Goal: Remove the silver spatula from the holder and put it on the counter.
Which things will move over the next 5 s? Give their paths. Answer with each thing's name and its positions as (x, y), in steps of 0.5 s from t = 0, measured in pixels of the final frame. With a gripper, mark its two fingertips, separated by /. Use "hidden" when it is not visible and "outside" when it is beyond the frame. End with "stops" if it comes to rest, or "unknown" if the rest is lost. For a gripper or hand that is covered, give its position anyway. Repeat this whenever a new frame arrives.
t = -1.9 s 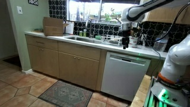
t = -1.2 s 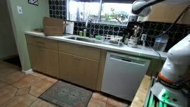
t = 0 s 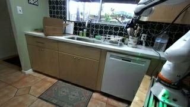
silver spatula with black handle: (131, 37) (131, 37) (131, 37) (131, 37) (131, 37) (131, 37) (131, 37) (132, 37) (132, 36) (133, 34) (134, 31)
gripper: (132, 33)/(126, 32) (134, 35)/(127, 34) (135, 34)/(129, 34) (138, 33)/(131, 33) (139, 32)/(133, 32) (137, 33)/(132, 33) (136, 33)/(132, 33) (134, 32)/(134, 32) (134, 31)/(134, 31) (135, 28)/(135, 28) (137, 24)/(137, 24)

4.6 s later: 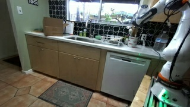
silver spatula with black handle: (133, 34) (134, 31) (135, 28) (136, 25) (137, 23) (136, 26) (136, 28) (135, 36) (134, 41) (135, 44) (135, 47)
gripper: (136, 27)/(136, 27) (137, 24)/(137, 24) (139, 20)/(139, 20) (140, 16)/(140, 16) (140, 13)/(140, 13) (139, 13)/(139, 13) (135, 19)/(135, 19) (132, 25)/(132, 25) (130, 32)/(130, 32) (129, 37)/(129, 37) (129, 40)/(129, 40)

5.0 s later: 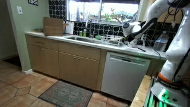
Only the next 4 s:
silver spatula with black handle: (135, 47) (137, 48) (139, 49) stops
gripper: (129, 40)/(129, 40) (130, 43)/(130, 43) (130, 44)/(130, 44) (130, 44)/(130, 44) (131, 44)/(129, 45) (132, 42)/(127, 45) (135, 40)/(129, 43) (139, 36)/(133, 38) (141, 34)/(135, 35)

